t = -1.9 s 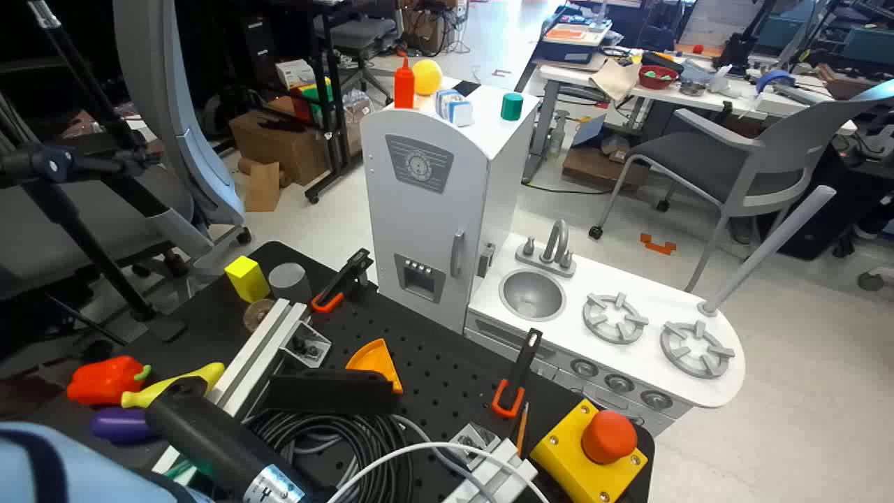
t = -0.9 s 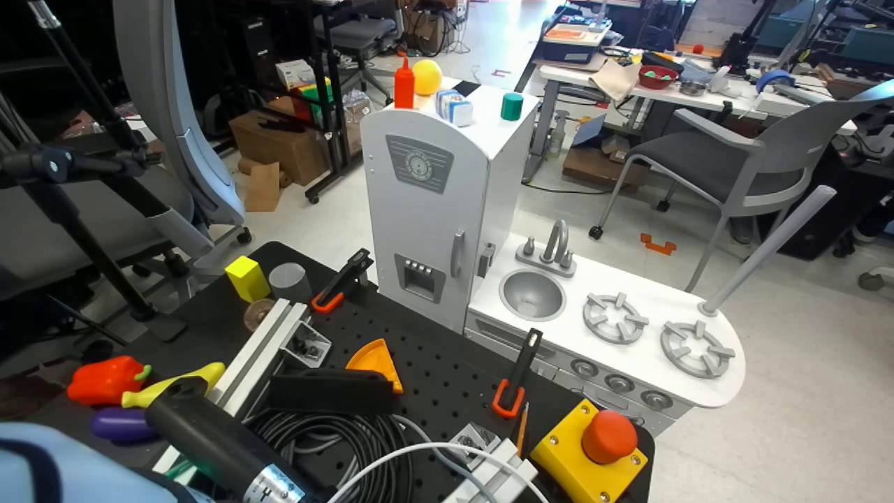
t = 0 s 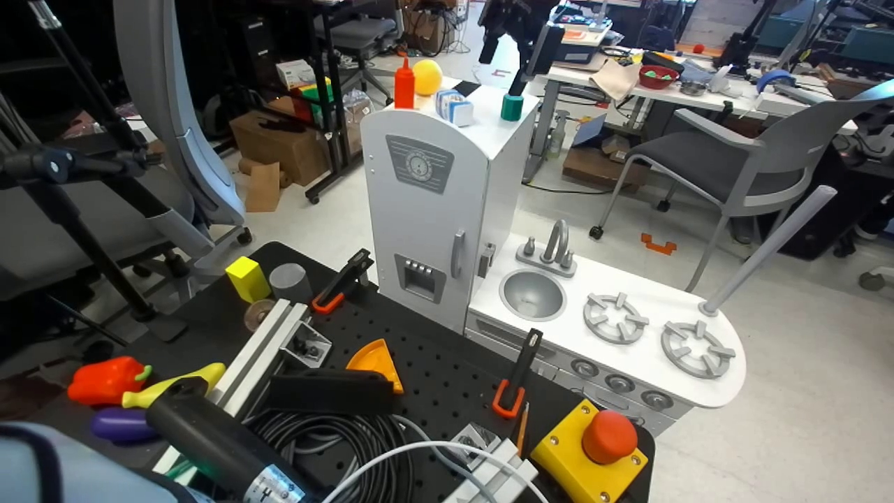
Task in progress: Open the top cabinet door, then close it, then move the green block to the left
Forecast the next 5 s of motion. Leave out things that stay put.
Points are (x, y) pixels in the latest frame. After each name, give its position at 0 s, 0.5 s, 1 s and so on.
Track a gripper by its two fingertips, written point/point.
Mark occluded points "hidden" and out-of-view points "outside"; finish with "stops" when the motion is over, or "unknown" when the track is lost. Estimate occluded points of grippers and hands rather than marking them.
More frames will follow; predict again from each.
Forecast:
white cabinet door: (423, 218) (423, 218) (396, 212) (367, 206) (348, 200) (350, 201) (359, 206) (365, 210) (371, 212) (374, 214) (379, 216)
gripper: (513, 93)/(486, 65) (496, 130)/(472, 104) (472, 161)/(447, 138) (434, 179)/(404, 165) (429, 189)/(389, 184) (440, 171)/(396, 164) (397, 176)/(343, 163) (361, 265)/(302, 247) (387, 249)/(332, 229) (397, 230)/(344, 210) (410, 214)/(361, 190)

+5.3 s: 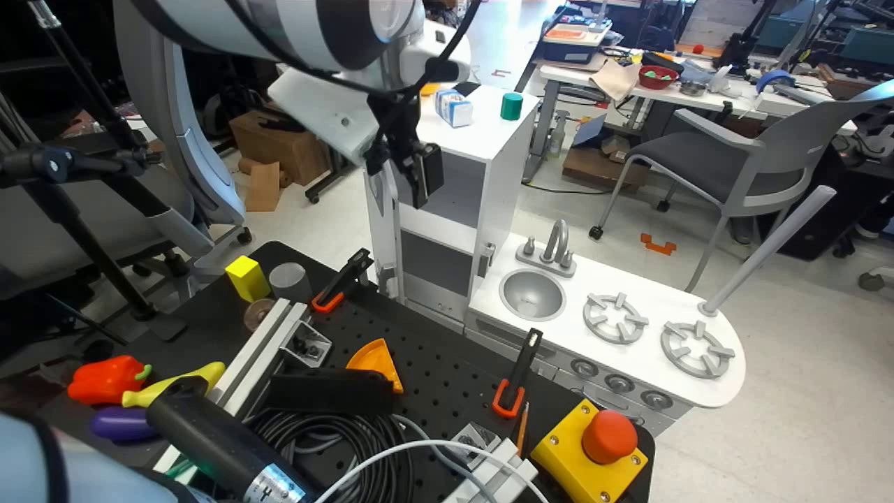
white cabinet door: (384, 218) (405, 219) (423, 218) stops
green cylindrical block: (511, 106) (511, 106) (511, 106) (511, 106) (511, 106) (511, 106) (506, 106) (490, 101) (462, 91) (461, 101) (462, 102)
gripper: (418, 201)/(376, 172) (475, 102)/(444, 72) (504, 66)/(479, 39) (515, 67)/(497, 44) (518, 88)/(504, 70) (515, 122)/(506, 105) (513, 120)/(509, 111) (493, 111)/(489, 103) (467, 104)/(462, 96) (468, 114)/(462, 107) (475, 114)/(462, 102)

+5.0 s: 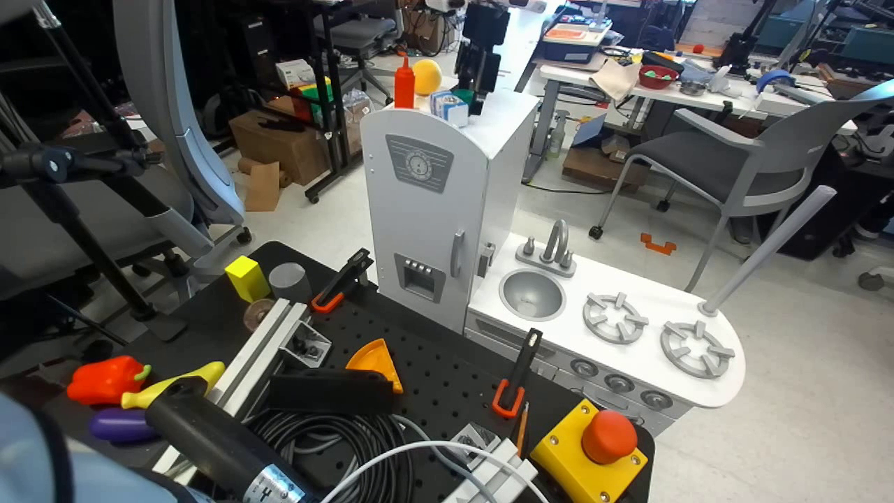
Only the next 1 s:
gripper: (475, 114)/(462, 102) (485, 82)/(469, 70) (499, 60)/(478, 45)

